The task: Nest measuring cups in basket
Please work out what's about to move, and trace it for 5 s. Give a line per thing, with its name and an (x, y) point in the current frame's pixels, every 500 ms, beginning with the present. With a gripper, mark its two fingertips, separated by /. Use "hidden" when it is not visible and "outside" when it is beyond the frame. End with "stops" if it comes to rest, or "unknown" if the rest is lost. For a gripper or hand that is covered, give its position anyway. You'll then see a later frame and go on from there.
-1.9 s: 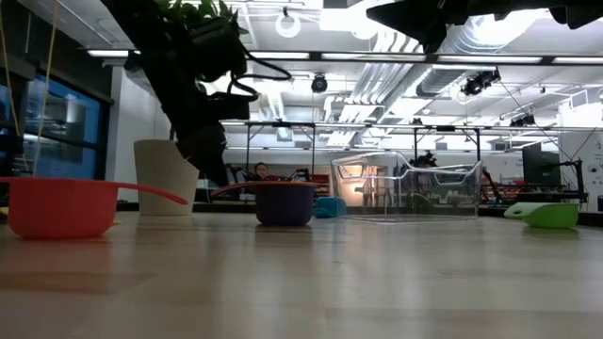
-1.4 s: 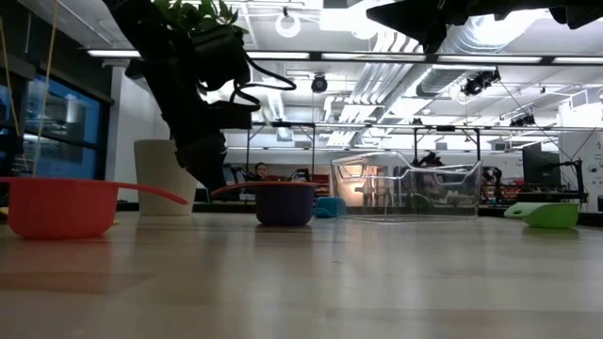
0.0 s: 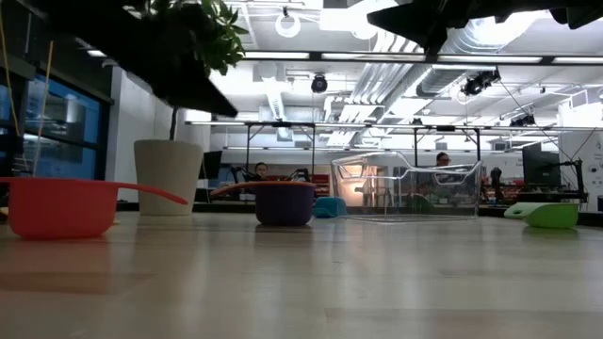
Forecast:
red measuring cup: (68, 205) (68, 205) (68, 205) (68, 205) (68, 205) (68, 205) (68, 205) (63, 205) (73, 199) (161, 170) (248, 141)
robot's left gripper: (237, 114)/(237, 114) (244, 69)/(244, 69) (243, 74)/(243, 70) (241, 82)/(242, 67) (240, 86)/(240, 70) (229, 105)/(222, 89) (89, 158)/(65, 139) (83, 196)/(59, 191) (73, 216)/(64, 217) (207, 128)/(207, 128) (271, 113)/(270, 114)
robot's right gripper: outside/(367, 19) (363, 8)/(363, 35) (363, 9)/(363, 36) (363, 11)/(363, 38) (363, 12)/(364, 38) (363, 12)/(364, 39) (363, 13)/(364, 39) (362, 14)/(364, 40) (362, 14)/(364, 40) (362, 13)/(364, 39) (353, 23)/(357, 47)

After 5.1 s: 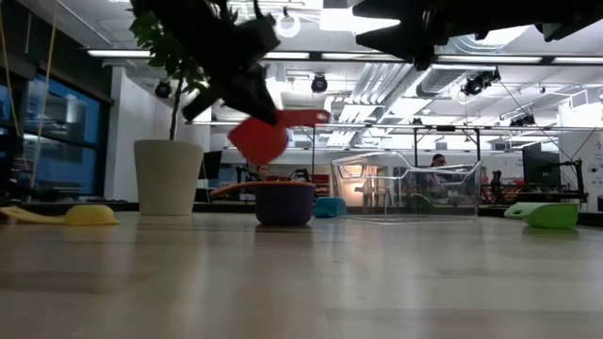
red measuring cup: (266, 135) (290, 113) (311, 86) (307, 83) (316, 78) (325, 74) (333, 69) (329, 55) (305, 26) (299, 6) hidden
robot's left gripper: (279, 122)/(279, 122) (300, 111)/(300, 111) (309, 69)/(309, 69) (302, 71)/(302, 72) (311, 66)/(311, 66) (309, 69)/(310, 69) (302, 66)/(309, 75) (307, 43)/(319, 30) (299, 35)/(308, 13) outside outside
robot's right gripper: (354, 12)/(356, 39) (357, 31)/(359, 57) (350, 76)/(363, 95) (341, 42)/(354, 64) (337, 33)/(349, 58) (341, 40)/(342, 42) (354, 37)/(354, 38) (349, 5)/(349, 5) outside outside outside

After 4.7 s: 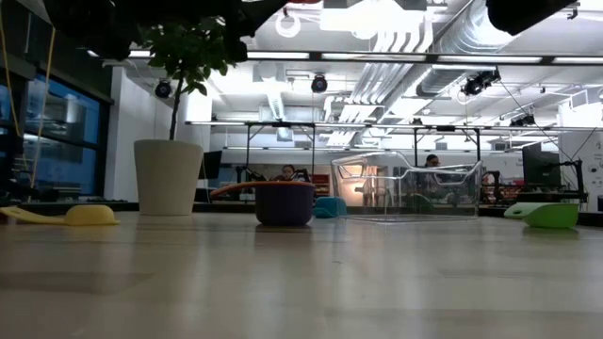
red measuring cup: (301, 0) hidden hidden hidden (295, 14) (291, 67) (258, 123) (272, 154) (275, 153) (294, 174) (303, 191)
purple measuring cup: (282, 203) (282, 203) (282, 203) (282, 203) (282, 203) (282, 203) (283, 203) (288, 203) (294, 203) (303, 204) (305, 204)
orange measuring cup: (278, 198) (278, 198) (278, 198) (278, 198) (278, 198) (278, 198) (279, 198) (284, 198) (290, 198) (300, 198) (302, 199)
robot's left gripper: outside outside outside outside (289, 18)/(289, 17) (273, 78)/(273, 78) (258, 123)/(258, 123) (284, 143)/(284, 143) (291, 141)/(291, 141) (302, 139)/(299, 140) (306, 141)/(299, 148)

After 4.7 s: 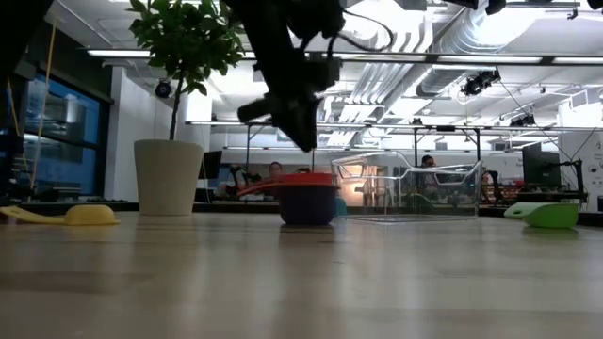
robot's left gripper: (312, 149)/(307, 152) (293, 118)/(289, 120) (254, 146)/(256, 147) (255, 194)/(255, 194) (252, 191)/(252, 191) (252, 182)/(252, 182) (242, 65)/(242, 65) (219, 37)/(219, 37) stops
robot's right gripper: outside outside outside outside/(403, 9) outside/(403, 10) outside/(403, 10) outside/(402, 12) (382, 9)/(394, 26) (343, 71)/(344, 72) (332, 161)/(333, 161) (333, 194)/(333, 194)

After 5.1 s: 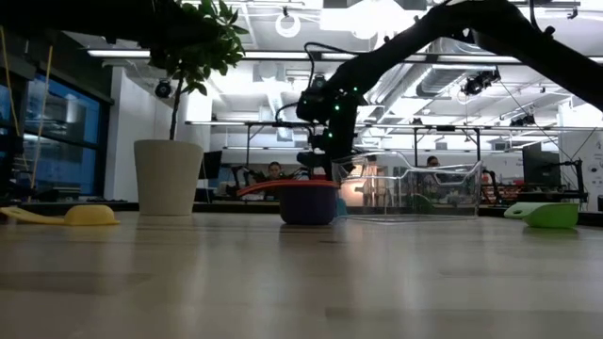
teal measuring cup: (329, 207) (326, 207) (305, 208) (274, 208) (251, 208) (217, 210) (194, 214) (270, 218) (369, 223) (394, 222) (418, 221)
robot's right gripper: (333, 190)/(333, 190) (345, 197)/(345, 197) (320, 201)/(320, 201) (287, 195)/(287, 195) (265, 198)/(265, 198) (235, 196)/(235, 196) (211, 199)/(211, 199) (290, 224)/(290, 224) (389, 218)/(389, 218) (415, 157)/(415, 157) (402, 93)/(400, 108)

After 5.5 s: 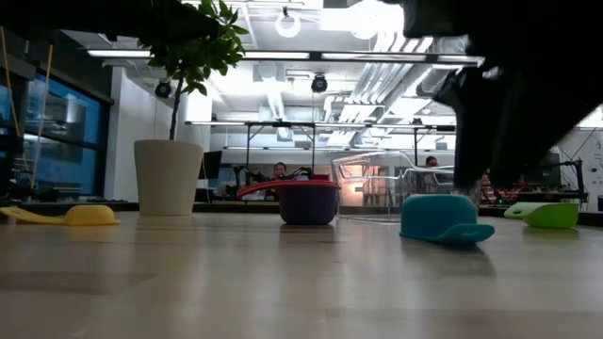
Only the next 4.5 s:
teal measuring cup: (443, 220) (444, 210) (444, 200) (419, 151) (356, 45) (322, 50) (287, 54) (262, 65) (256, 83) (265, 123)
robot's left gripper: (219, 26)/(219, 26) (219, 26)/(219, 26) (219, 26)/(219, 26) (219, 26)/(219, 26) (223, 24)/(223, 24) (251, 51)/(254, 45) (262, 57)/(269, 57) (261, 66)/(262, 67) (259, 78)/(259, 78) (292, 98)/(292, 98)
robot's right gripper: (494, 190)/(462, 190) (482, 249)/(455, 225) (448, 228)/(447, 226) (447, 37)/(446, 37) outside (341, 13)/(341, 13) (305, 18)/(305, 18) (305, 22)/(305, 23) (339, 40)/(347, 48) (338, 63)/(343, 72)

